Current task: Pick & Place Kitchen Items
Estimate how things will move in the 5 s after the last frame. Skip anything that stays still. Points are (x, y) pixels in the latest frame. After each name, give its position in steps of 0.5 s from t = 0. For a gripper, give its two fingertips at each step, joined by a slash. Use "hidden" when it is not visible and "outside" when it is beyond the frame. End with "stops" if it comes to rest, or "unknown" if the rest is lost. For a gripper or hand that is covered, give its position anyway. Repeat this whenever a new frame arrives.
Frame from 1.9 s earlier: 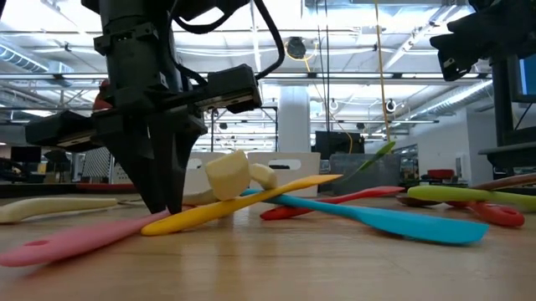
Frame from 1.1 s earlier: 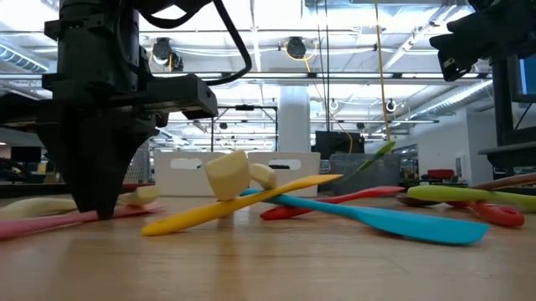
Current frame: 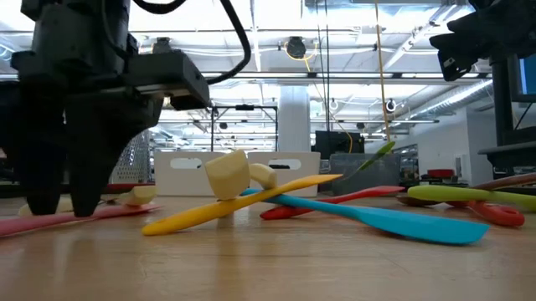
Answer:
pink silicone spatula: (65, 219) (65, 219) (65, 219) (65, 219) (65, 219) (70, 219) (78, 219) (83, 219) stops
cream-handled knife: (126, 198) (126, 198) (126, 198) (126, 198) (126, 198) (136, 198) (151, 198) (158, 198) (161, 198) (165, 198) (167, 197)
robot's left gripper: (33, 216)/(70, 214) outside outside outside outside outside outside outside outside outside outside
robot's right gripper: (448, 29)/(433, 43) (448, 29)/(433, 43) (448, 29)/(432, 43) (447, 29)/(432, 43) (441, 33)/(428, 46) outside/(410, 16) (382, 56)/(373, 72) (322, 84)/(314, 92) (267, 111)/(256, 120) (238, 163)/(227, 166) (222, 162)/(211, 159)

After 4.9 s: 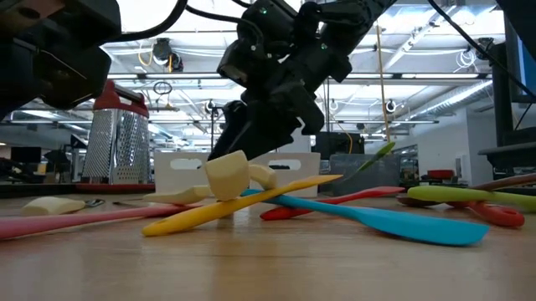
pink silicone spatula: (85, 218) (88, 218) (90, 217) (97, 216) (119, 215) (142, 213) (154, 212) stops
blue silicone spatula: (368, 217) (364, 208) (359, 200) (355, 193) stops
cream-handled knife: (167, 197) (167, 197) (167, 197) (168, 197) (173, 197) (178, 196) (184, 195) stops
knife with thick cream handle: (228, 176) (223, 179) (218, 181) (213, 182) stops
cream-handled knife: (260, 177) (256, 181) (251, 184) (248, 186) stops
robot's left gripper: outside outside (8, 280)/(16, 278) (40, 268)/(49, 266) (111, 248)/(118, 247) (122, 244)/(129, 244) (130, 239)/(136, 239) (129, 239)/(136, 238) (129, 238)/(135, 237) (131, 237)/(137, 236) (136, 237)/(144, 236)
robot's right gripper: (222, 162)/(211, 160) (214, 175)/(199, 167) (215, 198)/(198, 183) (203, 175)/(193, 165) (218, 190)/(209, 184) (230, 202)/(223, 197) (235, 205)/(226, 202) (236, 220)/(230, 219) (234, 221)/(233, 221) (233, 222)/(233, 222) (233, 207)/(233, 207)

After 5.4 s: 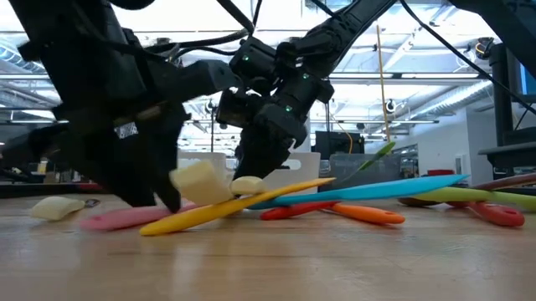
pink silicone spatula: (146, 214) (125, 215) (113, 215) (109, 212) (100, 187) (95, 137) (100, 72) (119, 72) (146, 94) (255, 53) (298, 35)
cream-handled knife: (64, 207) (64, 207) (64, 207) (75, 207) (92, 205) (91, 204) (90, 203) (89, 203) stops
cream-handled knife: (189, 192) (188, 186) (186, 183) (173, 179) (149, 165) (126, 146) (112, 122) (104, 148) (106, 191) (116, 200) (116, 200)
robot's left gripper: (143, 229)/(163, 227) (155, 220)/(174, 219) (145, 225)/(165, 224) (154, 223)/(174, 221) (158, 220)/(161, 220) (143, 201)/(144, 200) (154, 119)/(155, 118) (187, 105)/(188, 105) (203, 142)/(203, 141) (304, 78)/(304, 78) (323, 51)/(323, 51)
robot's right gripper: (233, 200)/(233, 200) (218, 188)/(218, 188) (217, 187)/(217, 187) (203, 166)/(203, 166) (207, 166)/(207, 166) (214, 173)/(213, 174) (253, 159)/(249, 161) (273, 116)/(269, 119) (307, 79)/(303, 84) (360, 82)/(356, 86) (378, 59)/(377, 63)

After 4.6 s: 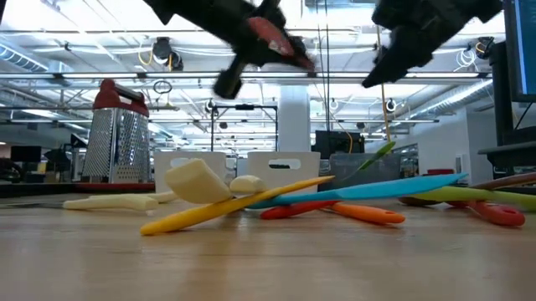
pink silicone spatula: (279, 42) (303, 33) (308, 22) (308, 25) (307, 28) (307, 32) (308, 37) (310, 42) (331, 71) (363, 103) (363, 124)
robot's left gripper: (316, 64)/(317, 63) (322, 46)/(323, 46) (318, 26)/(318, 25) (317, 27)/(317, 26) (317, 27)/(317, 26) (316, 30)/(316, 29) (315, 33)/(316, 30) (317, 36)/(319, 29) (296, 75)/(307, 57) (292, 78)/(304, 63) (294, 75)/(306, 61)
robot's right gripper: (368, 82)/(365, 85) (374, 53)/(374, 57) (343, 21)/(343, 33) (318, 15)/(317, 47) (305, 19)/(304, 51) (302, 31)/(302, 36) (303, 36)/(303, 39) (307, 46)/(307, 49) (337, 83)/(337, 85) (365, 88)/(366, 91) (362, 113)/(364, 115)

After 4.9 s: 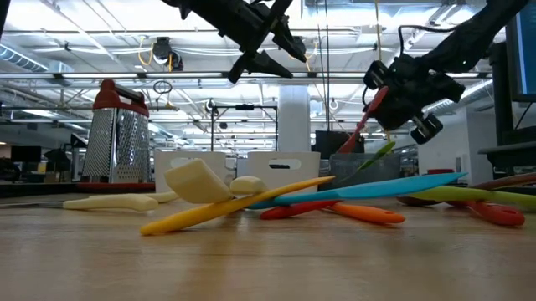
pink silicone spatula: (363, 122) (364, 129) (365, 137) (370, 150) (371, 155) stops
robot's left gripper: (294, 76)/(306, 61) (294, 75)/(306, 61) (292, 77)/(304, 63) (292, 77)/(304, 65) (292, 77)/(304, 65) (292, 80)/(303, 68) (294, 76)/(305, 60) (282, 69)/(298, 50) (287, 103)/(305, 83) (290, 117)/(309, 96) (294, 141)/(315, 129)
robot's right gripper: (363, 109)/(365, 111) (361, 125)/(364, 129) (358, 123)/(364, 130) (364, 122)/(371, 132) (364, 70)/(367, 84) (379, 16)/(377, 34) outside/(382, 12) outside outside outside outside

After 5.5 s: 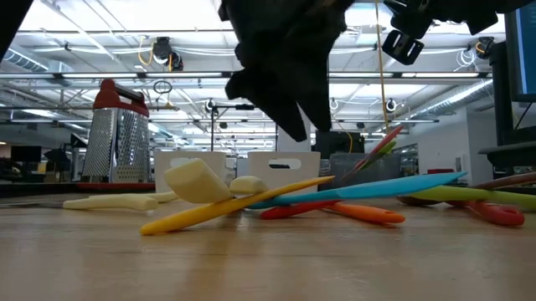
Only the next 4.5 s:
blue silicone spatula: (358, 191) (358, 191) (358, 191) (358, 191) (358, 191) (360, 192) (363, 194) (363, 196) (371, 178) (379, 161)
yellow silicone spatula: (235, 205) (235, 205) (235, 205) (235, 205) (235, 205) (234, 205) (232, 205) (227, 205) (240, 200) (251, 196)
knife with thick cream handle: (199, 182) (199, 182) (199, 182) (199, 182) (199, 182) (201, 183) (203, 183) (204, 182) (231, 179) (253, 174)
robot's left gripper: (301, 138)/(322, 129) (310, 130)/(307, 134) (305, 150)/(320, 148) (332, 163)/(331, 173) (315, 153)/(304, 160) (327, 174)/(308, 186) (344, 196)/(326, 213) (340, 207)/(337, 209) (357, 176)/(355, 178) (365, 171)/(364, 171)

